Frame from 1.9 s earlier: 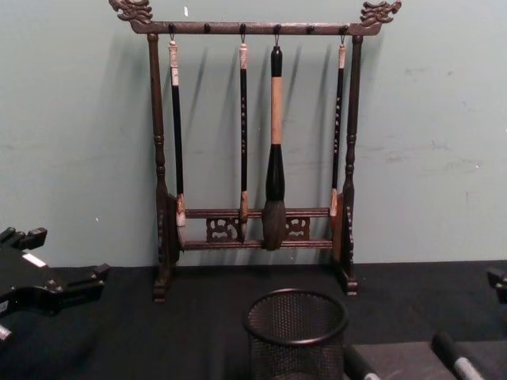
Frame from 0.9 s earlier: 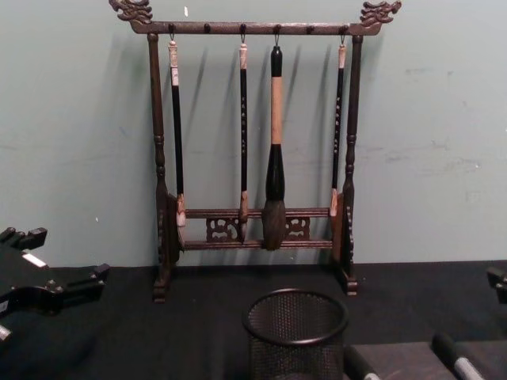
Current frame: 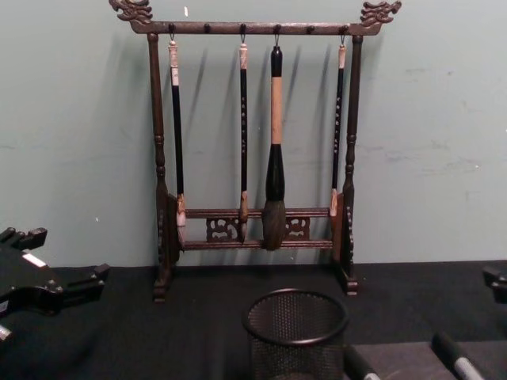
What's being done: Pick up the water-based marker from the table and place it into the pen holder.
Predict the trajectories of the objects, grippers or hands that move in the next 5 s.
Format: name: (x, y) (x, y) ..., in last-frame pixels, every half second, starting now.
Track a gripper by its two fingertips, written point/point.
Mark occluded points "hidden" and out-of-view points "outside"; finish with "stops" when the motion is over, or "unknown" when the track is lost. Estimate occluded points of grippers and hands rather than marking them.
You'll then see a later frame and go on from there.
black-capped silver marker: (472, 374) (472, 374) (472, 374) (472, 374) (472, 374) (472, 374) (472, 374) (472, 374) (468, 371) (466, 316) (456, 232)
robot's right gripper: (491, 275)/outside (462, 284)/outside (434, 309)/(487, 287) (428, 342)/(481, 321) (422, 354)/(476, 335) (420, 364)/(473, 344) (420, 363)/(472, 343) (429, 358)/(461, 346) (440, 355)/(454, 350) (431, 301)/(444, 297) (426, 193)/(438, 190)

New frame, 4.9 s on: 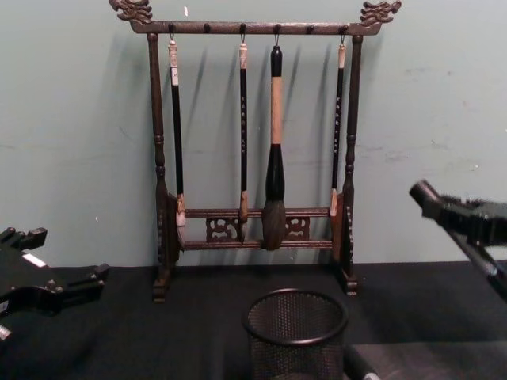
black-capped silver marker: (465, 243) (419, 190) (350, 197) (289, 209) (268, 234) (265, 243) (281, 304) (288, 334) stops
robot's right gripper: (430, 205)/(442, 203) (383, 153)/(393, 151) (298, 144)/(308, 142) (251, 174)/(262, 171) (229, 202)/(240, 200) (226, 213)/(237, 211) (224, 213)/(238, 210) (211, 215)/(247, 208) (210, 216)/(255, 207) (296, 181)/(338, 172) (361, 214)/(403, 200)

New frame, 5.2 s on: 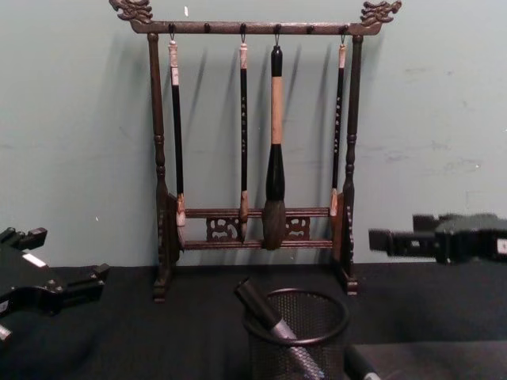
black-capped silver marker: (372, 377) (372, 377) (372, 377) (372, 377) (372, 377) (372, 377) (372, 377) (372, 377) (371, 377) (370, 378) (376, 359)
robot's right gripper: (375, 241)/(417, 224) (373, 309)/(415, 284) (363, 361)/(401, 325) outside/(394, 346) outside/(394, 357) outside/(391, 363) outside/(392, 367) outside/(392, 368) outside/(388, 371) outside (375, 377)/(383, 368)

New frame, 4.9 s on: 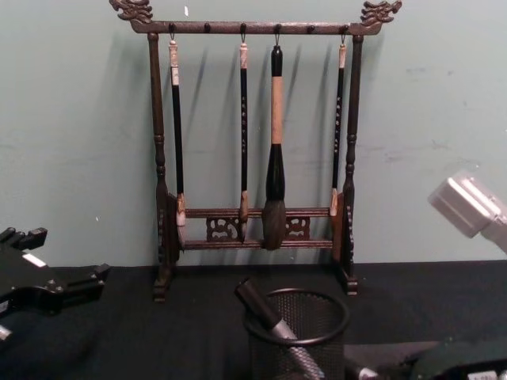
black-capped silver marker: (372, 376) (389, 292) (379, 238) (330, 229) (280, 221) (281, 260) (282, 300) (283, 339) stops
robot's right gripper: outside/(381, 376) (384, 310)/(393, 303) (381, 191)/(390, 188) (306, 151)/(316, 150) (270, 212)/(280, 210) (260, 240)/(270, 238) (256, 239)/(273, 234) (243, 241)/(284, 231) (242, 241)/(287, 229) (327, 184)/(374, 178) (396, 220)/(446, 206)

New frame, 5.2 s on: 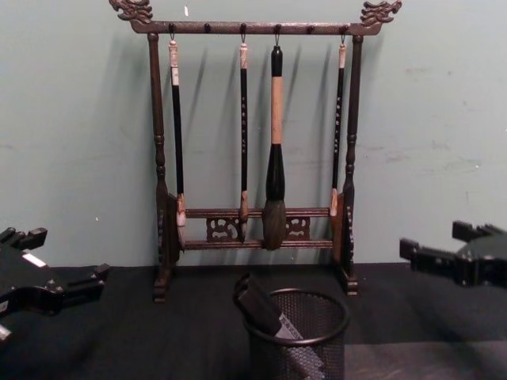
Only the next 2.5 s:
robot's right gripper: (405, 246)/(456, 228) (405, 297)/(455, 273) (401, 306)/(450, 282) stops

